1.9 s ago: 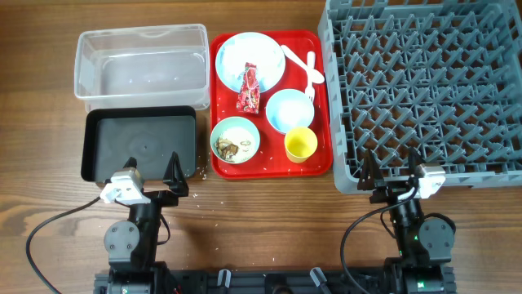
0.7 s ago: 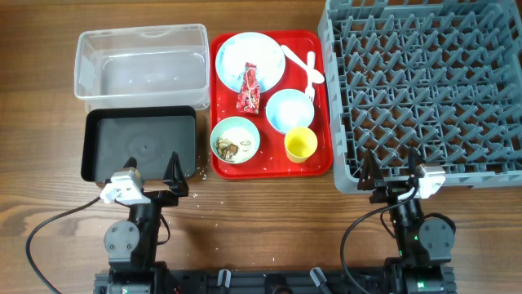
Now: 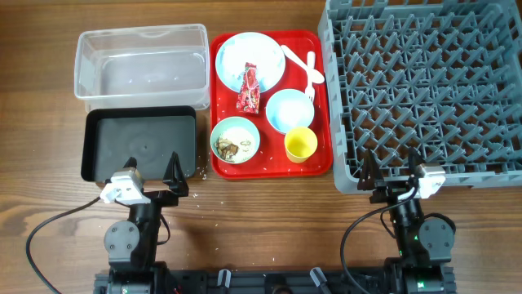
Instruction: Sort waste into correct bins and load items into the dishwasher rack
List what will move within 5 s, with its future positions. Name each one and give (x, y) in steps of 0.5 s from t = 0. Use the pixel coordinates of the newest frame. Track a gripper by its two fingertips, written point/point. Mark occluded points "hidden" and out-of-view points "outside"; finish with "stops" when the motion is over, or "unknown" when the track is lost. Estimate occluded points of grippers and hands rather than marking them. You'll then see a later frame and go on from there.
crumpled white napkin: (251, 57) (251, 57) (251, 57) (251, 57) (251, 57) (251, 57) (251, 57) (254, 58) (257, 54) (250, 34) (204, 58)
red wrapper: (249, 88) (249, 88) (249, 88) (249, 88) (249, 88) (249, 88) (249, 88) (246, 99) (247, 104) stops
robot's left gripper: (134, 159)/(173, 154) (134, 159)/(173, 154) (134, 159)/(173, 154) (138, 157)/(177, 155) (131, 121)/(175, 120) (203, 37)/(247, 39) (239, 45)/(276, 47) (233, 71)/(267, 72) (251, 71)/(251, 71) (222, 26)/(222, 26) (149, 69)/(185, 59)
robot's right gripper: (368, 151)/(408, 148) (368, 151)/(408, 148) (368, 151)/(409, 148) (375, 149)/(419, 147) (369, 131)/(418, 118) (361, 95)/(405, 89) (357, 102)/(398, 102) (357, 102)/(398, 103) stops

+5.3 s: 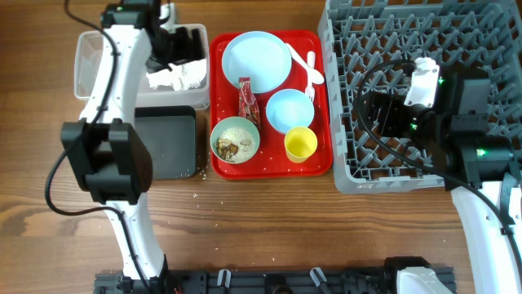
red wrapper: (248, 103) (248, 103) (248, 103) (250, 105) (208, 94) (135, 74) stops
yellow cup: (300, 145) (300, 145) (300, 145) (300, 145) (300, 145) (300, 145) (300, 145) (300, 145) (300, 145) (303, 141) (295, 106)
robot's left gripper: (176, 64)/(210, 56) (234, 61)/(267, 68) (239, 81)/(260, 86) (251, 88)/(251, 88) (183, 13)/(183, 13) (136, 48)/(163, 34) (231, 74)/(261, 73) (277, 125)/(302, 133) (284, 134)/(294, 138) (293, 135)/(293, 135) (274, 100)/(274, 100)
robot's right gripper: (355, 102)/(395, 105) (355, 102)/(395, 106) (355, 102)/(395, 106) (355, 102)/(395, 106) (355, 102)/(395, 106) (354, 102)/(394, 106) (354, 101)/(394, 105) (354, 103)/(394, 109) (354, 104)/(394, 109) (354, 104)/(393, 109) (334, 94)/(365, 93)

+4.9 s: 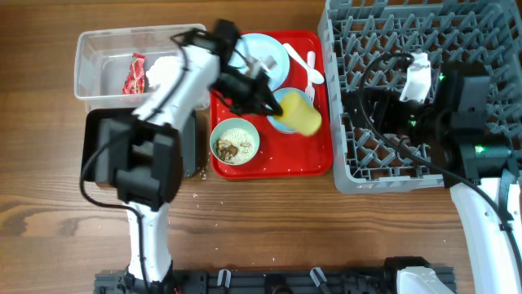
yellow cup: (299, 114) (281, 77) (285, 77) (308, 76) (355, 91) (378, 129) (369, 154) (361, 161) stops
light blue bowl: (290, 111) (290, 111) (290, 111) (290, 111) (290, 111) (290, 111) (290, 111) (290, 111) (290, 111) (289, 112) (295, 98)
robot's left gripper: (282, 114)/(282, 114) (269, 83)/(269, 83) (276, 87)/(276, 87) (275, 94)/(276, 80) (240, 99)/(260, 95) (200, 74)/(229, 71) (203, 75)/(231, 73) (202, 76)/(232, 73) (201, 77)/(232, 74) (200, 77)/(233, 74) (197, 77)/(236, 73)
robot's right gripper: (342, 97)/(376, 100) (298, 93)/(315, 83) (286, 84)/(294, 78) (310, 77)/(319, 77) (369, 67)/(393, 73) (377, 125)/(403, 133) (362, 147)/(388, 155) (355, 101)/(391, 113) (306, 89)/(328, 97) (305, 118)/(315, 122) (309, 122)/(310, 122)

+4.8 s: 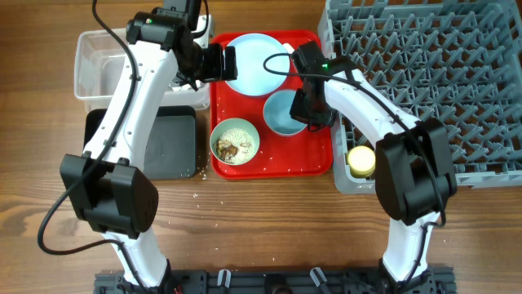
light blue bowl: (287, 113) (306, 75) hidden (373, 13) (369, 15) (361, 25) (353, 35) (350, 39) stops
pale green bowl: (235, 141) (235, 141) (235, 141) (235, 141) (235, 141) (235, 141) (235, 141) (235, 141) (235, 141) (231, 141) (209, 138)
rice and food scraps: (233, 146) (233, 146) (233, 146) (233, 146) (233, 146) (233, 146) (233, 146) (233, 146) (233, 146) (229, 146) (205, 143)
robot's left gripper: (197, 77)/(236, 73) (197, 77)/(236, 73) (197, 77)/(236, 73) (197, 77)/(236, 73) (197, 77)/(236, 73) (197, 77)/(236, 73) (203, 78)/(241, 73) (231, 111)/(266, 106) (250, 140)/(274, 138) (256, 143)/(267, 142) (259, 150)/(260, 150)
robot's right gripper: (309, 121)/(309, 122) (337, 78)/(338, 78) (403, 8)/(404, 8) (383, 14)/(383, 14) (376, 23)/(377, 23) (339, 30)/(367, 19) (320, 48)/(369, 42) (370, 65)/(420, 72) (368, 73)/(418, 80) (367, 77)/(416, 85) (367, 81)/(417, 88)

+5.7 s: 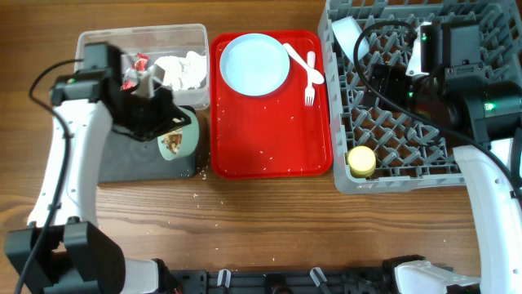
pale green bowl: (178, 134) (171, 130) (166, 125) (164, 123) (192, 112) (274, 127) (298, 140) (298, 140) (295, 138) (301, 117) (369, 70)
rice and food scraps: (172, 139) (158, 150) stops
robot's left gripper: (189, 121)/(189, 121) (160, 121)/(160, 121) (147, 110)/(147, 110) (145, 111)/(145, 111) (189, 92)/(189, 92) (284, 125)/(284, 125) (260, 129)/(262, 129) (163, 97)/(202, 79) (162, 97)/(201, 79) (162, 97)/(201, 79) (133, 96)/(174, 77)
robot's right gripper: (367, 83)/(417, 89) (367, 80)/(416, 87) (367, 80)/(416, 86) (367, 80)/(416, 86) (367, 79)/(416, 85) (364, 78)/(413, 84) (353, 71)/(397, 77) (296, 118)/(325, 110) (302, 123)/(314, 118) (306, 119)/(306, 119) (418, 74)/(418, 74)

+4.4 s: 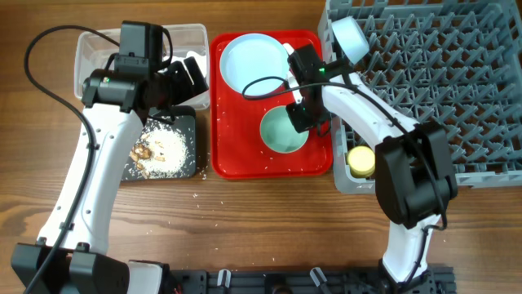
pale green bowl: (284, 129) (369, 70) hidden hidden (386, 72) (368, 87) (358, 94) stops
light blue plate: (254, 65) (254, 65) (254, 65) (254, 65) (254, 65) (254, 65) (254, 65) (255, 66) (252, 77) (254, 75) (263, 52)
robot's left gripper: (162, 97)/(201, 79) (146, 96)/(186, 78) (100, 118)/(131, 85) stops
robot's right gripper: (304, 125)/(305, 125) (405, 75)/(406, 75) (441, 69)/(441, 69) (407, 52)/(407, 52) (392, 62)/(393, 62) (348, 80)/(362, 61) (269, 68)/(294, 59) (263, 91)/(276, 96) (272, 104)/(276, 106) (285, 102)/(286, 102) (383, 18)/(383, 18)

